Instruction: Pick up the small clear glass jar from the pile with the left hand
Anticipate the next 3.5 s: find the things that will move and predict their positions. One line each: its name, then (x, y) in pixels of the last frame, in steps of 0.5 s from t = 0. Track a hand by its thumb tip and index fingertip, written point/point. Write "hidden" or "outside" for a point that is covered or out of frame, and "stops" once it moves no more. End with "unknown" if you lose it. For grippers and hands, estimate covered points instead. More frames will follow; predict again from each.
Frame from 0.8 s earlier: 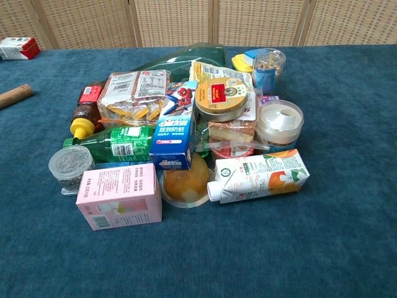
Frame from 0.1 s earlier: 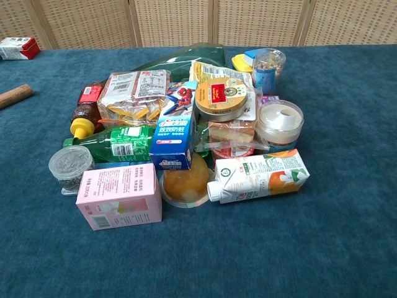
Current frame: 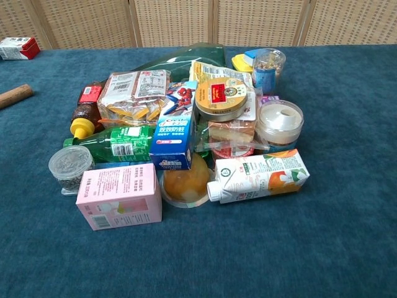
small clear jar with dark contents: (72, 168) (72, 168) (72, 168) (72, 168) (68, 172) (67, 170) (40, 103) hidden
left robot hand: outside (0, 153)/(43, 112) (20, 168)/(62, 126) (43, 182)/(84, 138) (54, 188)/(88, 151) (56, 186)/(85, 151) (29, 119)/(57, 83) outside

